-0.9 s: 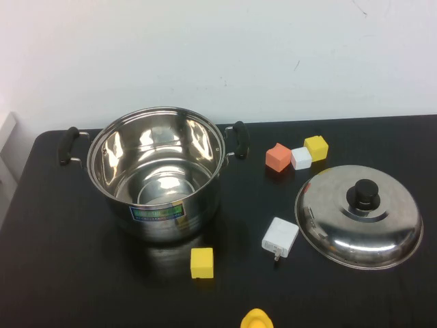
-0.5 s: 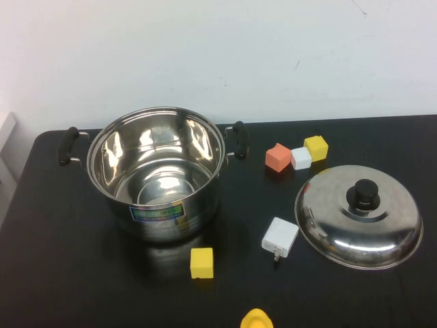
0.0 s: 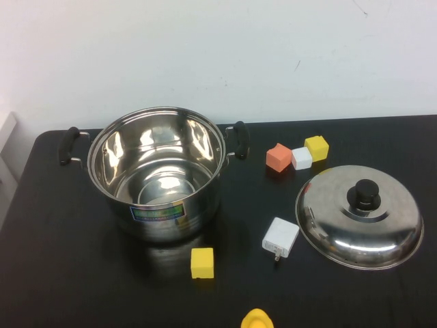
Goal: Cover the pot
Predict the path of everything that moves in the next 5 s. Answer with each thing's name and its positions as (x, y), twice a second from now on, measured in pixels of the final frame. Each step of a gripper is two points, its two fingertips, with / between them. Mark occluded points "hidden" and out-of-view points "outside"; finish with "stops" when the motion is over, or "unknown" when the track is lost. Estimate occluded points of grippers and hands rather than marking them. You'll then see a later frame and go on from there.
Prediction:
steel pot lid with black knob: (359, 217) (359, 217) (359, 217) (359, 217) (359, 217) (359, 217) (359, 217) (359, 217) (340, 186) (262, 136) (180, 130)
robot's right gripper: outside outside outside outside outside (360, 138)/(401, 126) (347, 178)/(378, 169) (346, 191)/(371, 185) (345, 141)/(366, 132) (245, 88)/(265, 72) (151, 88)/(172, 74)

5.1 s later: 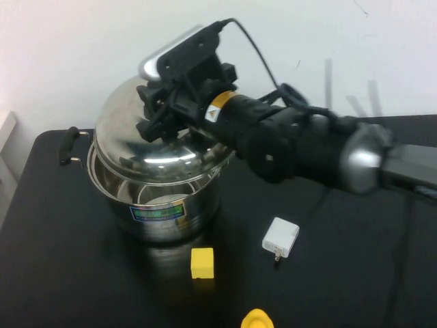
steel pot lid with black knob: (166, 128) (158, 150) (157, 151) (156, 153) stops
robot's right gripper: (144, 92)/(164, 78) (138, 117)/(156, 106) (137, 121)/(155, 111) (137, 123)/(155, 113) (137, 123)/(155, 114) (128, 107)/(154, 93) outside (282, 40)/(282, 40) (425, 142)/(425, 142) outside outside

